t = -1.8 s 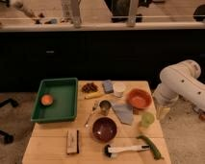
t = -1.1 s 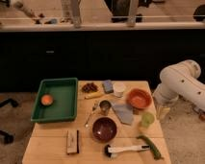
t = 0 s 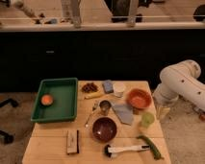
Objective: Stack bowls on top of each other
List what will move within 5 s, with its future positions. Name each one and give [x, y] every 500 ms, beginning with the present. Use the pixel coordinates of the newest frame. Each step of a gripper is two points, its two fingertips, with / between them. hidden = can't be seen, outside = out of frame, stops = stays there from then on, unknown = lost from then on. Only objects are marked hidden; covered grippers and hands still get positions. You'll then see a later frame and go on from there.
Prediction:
robot's right gripper: [158, 119]/[152, 96] [158, 119]/[152, 96] [158, 120]/[151, 97] [146, 123]/[137, 99] [137, 127]/[125, 104] [133, 133]/[118, 111] [130, 140]/[111, 120] [127, 144]/[106, 127] [117, 145]/[96, 129] [117, 142]/[95, 129] [119, 139]/[98, 127]

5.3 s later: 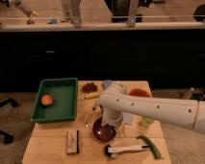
dark purple bowl: [105, 129] [105, 129] [105, 129] [105, 129] [105, 129] [108, 128] [110, 128] [110, 124] [110, 117] [110, 107] [115, 99]
robot's right gripper: [121, 138]/[101, 126] [126, 138]/[106, 124] [128, 142]/[108, 129] [128, 145]/[107, 131] [124, 143]/[109, 134] [118, 138]/[115, 136] [118, 136]/[117, 135] [119, 133]/[117, 132] [119, 126]/[118, 125] [119, 117]/[117, 115] [120, 108]/[119, 106]

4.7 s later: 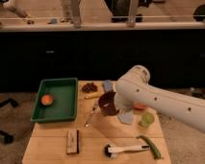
dark purple bowl: [111, 103] [119, 96] [126, 89] [131, 87] [133, 89] [136, 91] [138, 92] [137, 92] [136, 93] [137, 93] [138, 94]
robot's right gripper: [118, 113]/[117, 112] [123, 104]/[122, 103] [133, 98]/[132, 97] [137, 96]/[136, 95] [138, 98]/[138, 97] [141, 99]/[141, 98] [143, 99]/[142, 98] [141, 100]/[141, 99] [140, 101]/[139, 100] [140, 101]/[139, 100] [141, 100]/[140, 99]

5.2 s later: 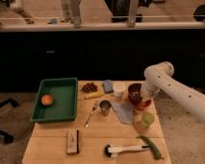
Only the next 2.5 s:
dark purple bowl: [139, 94] [140, 96] [139, 97] stops
robot's right gripper: [142, 100]/[141, 99] [143, 102]/[143, 101] [144, 104]/[142, 101] [147, 109]/[139, 97] [149, 111]/[138, 94] [149, 111]/[138, 94]

